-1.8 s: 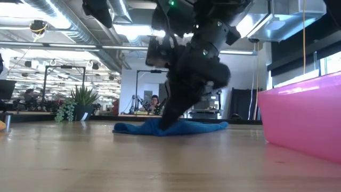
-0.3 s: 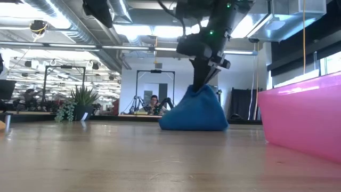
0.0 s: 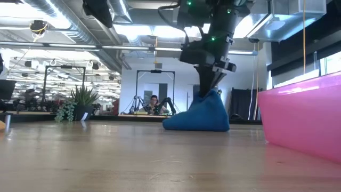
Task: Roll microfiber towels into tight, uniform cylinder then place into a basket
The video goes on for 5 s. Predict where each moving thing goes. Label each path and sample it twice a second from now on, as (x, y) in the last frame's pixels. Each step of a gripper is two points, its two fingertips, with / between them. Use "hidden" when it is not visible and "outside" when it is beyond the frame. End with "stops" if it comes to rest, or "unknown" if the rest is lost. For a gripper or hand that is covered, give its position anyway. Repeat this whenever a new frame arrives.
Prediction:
blue microfiber towel: (201, 115) (203, 116) (201, 125) (201, 125) (201, 125) (199, 124) (187, 122) (175, 119) (170, 118) stops
robot's left gripper: (110, 27)/(111, 24) (111, 27)/(111, 24) (111, 27)/(111, 24) (110, 27)/(111, 23) (112, 30)/(113, 27) (112, 37)/(113, 34) (110, 37)/(110, 33) (114, 53)/(113, 51) (114, 72)/(112, 70) (136, 78)/(133, 77) (146, 104)/(143, 104)
robot's right gripper: (202, 97)/(202, 97) (203, 99)/(203, 99) (201, 100)/(208, 99) (215, 97)/(214, 100) (219, 119)/(215, 119) (215, 130)/(212, 128) (186, 119)/(186, 119) stops

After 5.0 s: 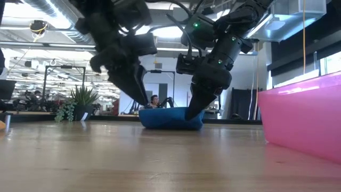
blue microfiber towel: (172, 118) (172, 119) (173, 120) (176, 121) (179, 120) (181, 118) (183, 116) (184, 119) (186, 121) (189, 118) (189, 120)
robot's left gripper: (146, 104)/(143, 104) (142, 114)/(140, 115) (145, 117)/(144, 118) (144, 136)/(143, 138) (138, 138)/(138, 138) (145, 108)/(145, 108) (161, 92)/(161, 92) (162, 103)/(162, 103) (160, 122)/(160, 122) (158, 129)/(158, 129) (158, 130)/(158, 130)
robot's right gripper: (186, 119)/(186, 119) (186, 119)/(186, 119) (186, 119)/(186, 119) (186, 119)/(186, 119) (196, 120)/(196, 120) (200, 119)/(200, 120) (200, 119)/(200, 120) (199, 119)/(199, 120) (197, 119)/(197, 119) (195, 102)/(195, 103) (207, 114)/(207, 115)

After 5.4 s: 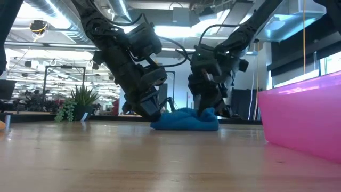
robot's left gripper: (157, 131)/(157, 131) (154, 132)/(154, 132) (153, 132)/(153, 132) (154, 128)/(154, 128) (152, 115)/(153, 113) (165, 100)/(166, 99) (164, 129)/(165, 130) (163, 131)/(163, 131) stops
robot's right gripper: (198, 117)/(198, 117) (202, 116)/(203, 117) (200, 132)/(200, 132) (201, 134)/(201, 134) (201, 134)/(201, 135) (201, 134)/(201, 134) (197, 131)/(198, 132) (191, 120)/(197, 130) (194, 85)/(195, 94) (203, 111)/(198, 113) (203, 133)/(198, 130)

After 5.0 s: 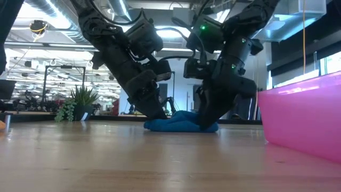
blue microfiber towel: (182, 123) (186, 121) (190, 119) (193, 116) (188, 119) (185, 119) (183, 119) (184, 120) (185, 120) (185, 121) (188, 120)
robot's left gripper: (163, 131)/(163, 131) (163, 132)/(163, 131) (163, 131)/(163, 131) (163, 131)/(162, 131) (164, 124)/(164, 124) (168, 114)/(168, 115) (163, 103)/(160, 102) (156, 115)/(154, 116) (156, 127)/(155, 128) (156, 126)/(156, 126) (166, 112)/(166, 112)
robot's right gripper: (203, 133)/(198, 130) (203, 132)/(203, 132) (201, 108)/(201, 108) (200, 95)/(200, 96) (198, 107)/(198, 107) (197, 107)/(198, 107) (197, 108)/(197, 109) (196, 109)/(197, 109) (197, 109)/(197, 109) (196, 112)/(196, 112) (206, 122)/(206, 122)

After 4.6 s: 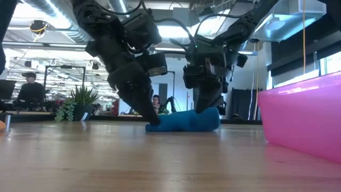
blue microfiber towel: (184, 121) (188, 120) (190, 120) (194, 122) (198, 121) (199, 121) (198, 121) (203, 126) (204, 126) (202, 124) (200, 123)
robot's left gripper: (157, 124)/(157, 124) (168, 109)/(168, 109) (169, 103)/(169, 103) (171, 116)/(171, 116) (184, 102)/(184, 102) (176, 110)/(176, 110) (173, 104)/(173, 104) (179, 120)/(179, 120) (178, 123)/(178, 123) (174, 126)/(174, 126) (169, 128)/(169, 128)
robot's right gripper: (197, 113)/(197, 113) (206, 123)/(206, 123) (208, 125)/(208, 125) (209, 126)/(209, 126) (209, 126)/(210, 126) (214, 125)/(214, 126) (220, 125)/(220, 125) (223, 135)/(223, 135) (219, 127)/(219, 127) (217, 113)/(217, 114) (210, 104)/(211, 105)

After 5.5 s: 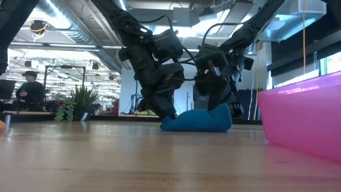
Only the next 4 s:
robot's right gripper: (209, 111)/(209, 112) (212, 123)/(212, 123) (212, 127)/(213, 128) (208, 126)/(209, 128) (209, 128)/(210, 128) (213, 122)/(213, 123) (214, 122)/(215, 123) (211, 120)/(216, 124) (214, 124)/(220, 127)

